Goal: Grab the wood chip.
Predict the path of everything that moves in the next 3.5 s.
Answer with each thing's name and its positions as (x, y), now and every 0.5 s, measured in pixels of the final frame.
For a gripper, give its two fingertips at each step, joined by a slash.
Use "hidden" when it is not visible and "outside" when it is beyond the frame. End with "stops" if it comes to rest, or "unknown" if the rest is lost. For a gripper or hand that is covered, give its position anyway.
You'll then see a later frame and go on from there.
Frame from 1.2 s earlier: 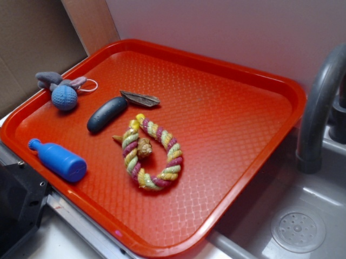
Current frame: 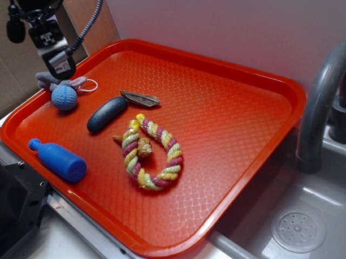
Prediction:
brown wood chip: (140, 99) (140, 99) (140, 99) (142, 99) (146, 99) (147, 97) (148, 95) (148, 93)
robot's right gripper: (65, 42)/(76, 60) (66, 43)/(76, 60) (118, 58)/(119, 78) (131, 87)/(125, 113) (141, 91)/(134, 117) (151, 89)/(146, 109) (152, 90)/(149, 102) (147, 90)/(145, 102)

